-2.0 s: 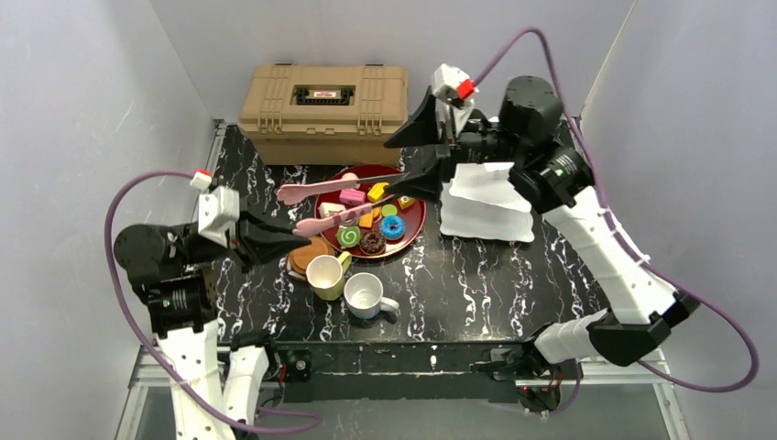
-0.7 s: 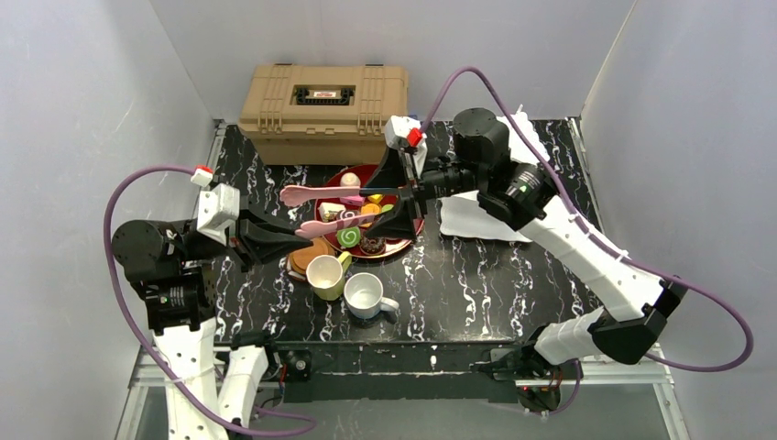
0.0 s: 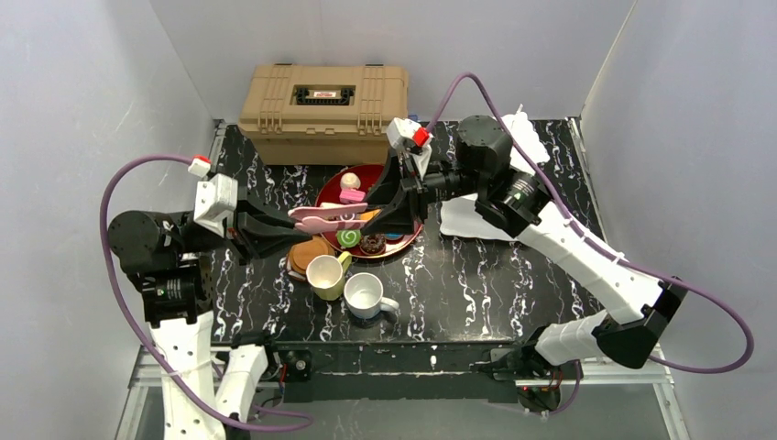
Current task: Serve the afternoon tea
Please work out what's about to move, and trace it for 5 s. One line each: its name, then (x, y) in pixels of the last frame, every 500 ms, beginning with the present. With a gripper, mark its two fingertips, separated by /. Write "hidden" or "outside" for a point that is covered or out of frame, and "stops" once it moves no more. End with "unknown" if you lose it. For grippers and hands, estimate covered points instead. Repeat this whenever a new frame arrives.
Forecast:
pink-tipped tongs: (344, 218) (373, 226) (402, 234) (414, 240) (425, 246) (423, 250) (420, 255) (416, 259) (404, 253) (381, 236) (363, 223)
robot's left gripper: (312, 226)/(312, 231) (297, 180)/(305, 229) (254, 164)/(260, 167) (298, 176)/(328, 182) (270, 205)/(305, 218) (268, 208)/(302, 220) (266, 208)/(301, 219) (267, 208)/(301, 219) (303, 209)/(322, 235) (324, 200)/(333, 227) (331, 193)/(340, 209)
robot's right gripper: (360, 229)/(355, 211) (366, 216)/(370, 204) (395, 235)/(405, 229) (405, 245)/(416, 240) (419, 250)/(430, 245) (417, 259)/(433, 252) (412, 257)/(432, 248) (408, 259)/(426, 250) (392, 247)/(407, 235) (373, 252)/(381, 240) (353, 241)/(357, 231)

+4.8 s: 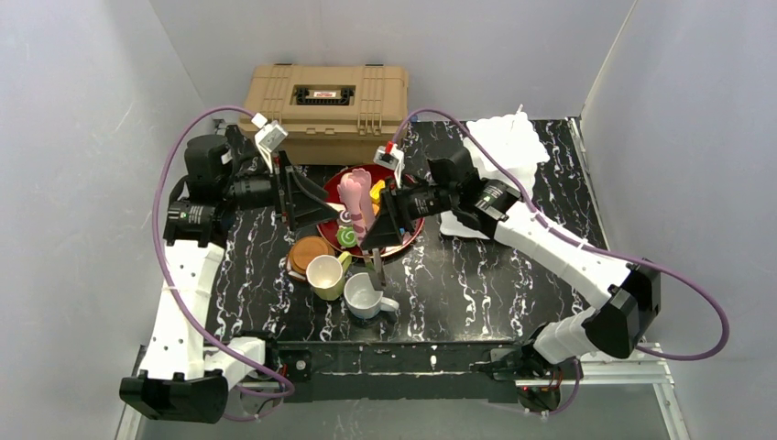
pink-tipped tongs: (365, 225) (357, 219) (349, 214) (342, 209) (342, 209) (341, 209) (359, 213) (381, 218) (397, 236) (370, 249) (342, 257)
robot's left gripper: (329, 195)/(339, 212) (335, 193)/(340, 202) (339, 189)/(339, 190) (334, 175)/(335, 176) (334, 178)/(334, 179) (333, 178)/(333, 179) (329, 180)/(330, 182) (317, 179)/(333, 193) (314, 196)/(332, 215) (305, 230)/(312, 277) (309, 228)/(304, 258)
robot's right gripper: (360, 245)/(365, 234) (339, 246)/(342, 237) (333, 246)/(340, 236) (340, 229)/(336, 227) (349, 216)/(335, 216) (334, 220)/(320, 222) (332, 216)/(324, 216) (365, 223)/(370, 224) (388, 246)/(402, 245) (362, 265)/(375, 261) (330, 273)/(341, 266)

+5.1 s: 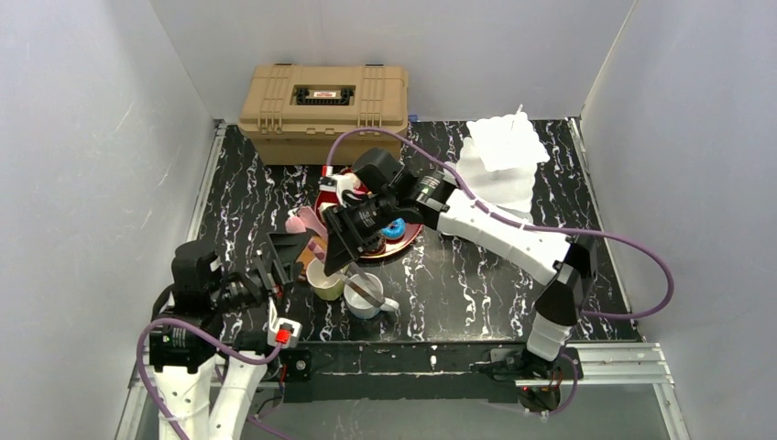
pink-tipped tongs: (335, 259) (326, 256) (318, 252) (307, 214) (303, 203) (302, 202) (300, 204) (300, 204) (299, 206) stops
robot's left gripper: (310, 234)/(304, 263) (306, 248)/(303, 260) (301, 242)/(299, 248) (280, 200)/(282, 207) (274, 192)/(278, 200) (274, 193)/(278, 200) (269, 193)/(273, 200) stops
robot's right gripper: (324, 273)/(336, 266) (309, 287)/(322, 279) (311, 262)/(333, 246) (351, 204)/(369, 189) (316, 218)/(333, 202) (310, 209)/(320, 199) (301, 212)/(313, 200) (320, 214)/(345, 191) (301, 220)/(320, 204) (296, 218)/(311, 206) (306, 223)/(329, 207)

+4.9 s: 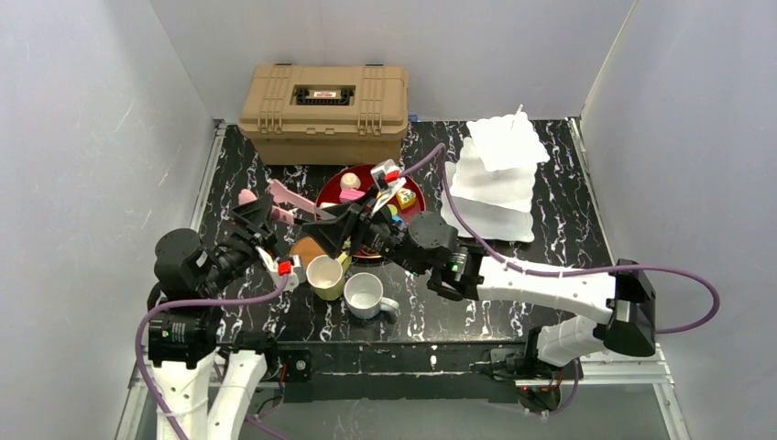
pink-tipped tongs: (300, 212) (294, 207) (290, 206) (289, 208) (288, 209) (322, 216) (358, 224) (393, 232) (406, 226) (396, 212) (390, 203)
robot's left gripper: (270, 196)/(273, 203) (261, 192)/(264, 199) (261, 191)/(264, 199) (261, 191)/(264, 199) (261, 197)/(265, 205) (271, 191)/(285, 231) (265, 183)/(289, 226) (263, 187)/(290, 228) (263, 192)/(289, 233) stops
robot's right gripper: (303, 222)/(321, 208) (311, 217)/(335, 202) (303, 214)/(318, 205) (294, 214)/(312, 204) (296, 212)/(308, 205) (329, 214)/(341, 207) (405, 227)/(420, 219) (406, 239)/(424, 230) (401, 225)/(417, 217) (386, 202)/(403, 194) (383, 196)/(402, 188)

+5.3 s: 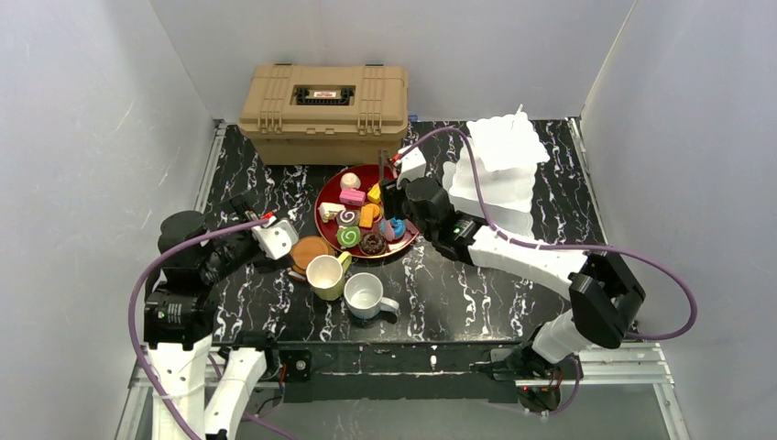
pink-tipped tongs: (388, 199) (367, 202) (356, 203) (356, 202) (358, 200) (341, 197) (306, 197) (298, 194) (300, 202) (304, 217) (306, 228)
robot's left gripper: (262, 195)/(288, 235) (262, 196)/(288, 237) (263, 199)/(288, 239) (261, 199)/(287, 239) (262, 200)/(287, 240) (268, 202)/(301, 236) (288, 211)/(318, 233) (290, 220)/(302, 229) (291, 214)/(293, 215) (319, 228)/(320, 229) (321, 236)/(321, 238)
robot's right gripper: (381, 194)/(401, 186) (384, 192)/(407, 184) (360, 196)/(380, 190) (358, 208)/(369, 205) (364, 207)/(367, 206) (357, 200)/(358, 200) (328, 210)/(329, 210) (321, 212)/(322, 212) (302, 223)/(341, 197) (333, 222)/(341, 184) (312, 234)/(303, 199)

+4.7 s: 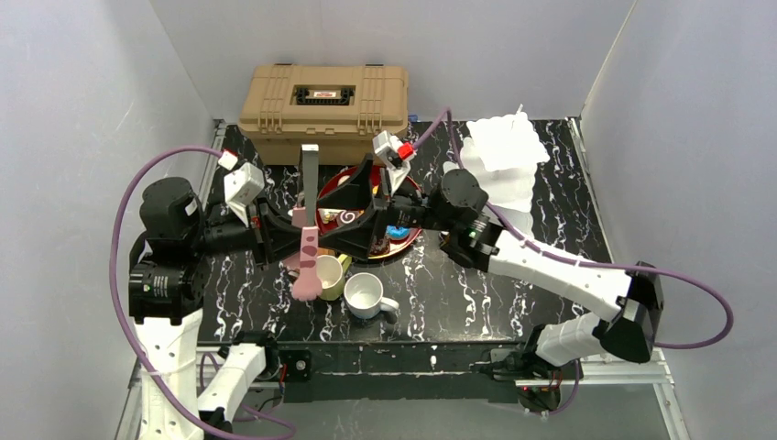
pink-tipped tongs: (306, 224) (306, 228) (305, 228) (305, 227) (304, 224) (318, 208) (331, 199) (344, 195) (357, 196) (369, 198) (381, 191)
robot's left gripper: (321, 233)/(321, 235) (321, 237)/(321, 239) (320, 238)/(321, 240) (320, 236)/(321, 238) (320, 237)/(321, 239) (313, 219)/(323, 245) (298, 202)/(318, 235) (292, 169)/(317, 202) (315, 136)/(337, 150) (321, 142)/(343, 153) (312, 149)/(337, 163)
robot's right gripper: (314, 237)/(316, 202) (312, 234)/(297, 202) (339, 214)/(324, 182) (304, 247)/(288, 211) (292, 241)/(281, 217) (303, 227)/(297, 208) (319, 211)/(317, 192) (329, 204)/(335, 187) (341, 196)/(352, 181) (351, 196)/(361, 184) (369, 194)/(383, 183)

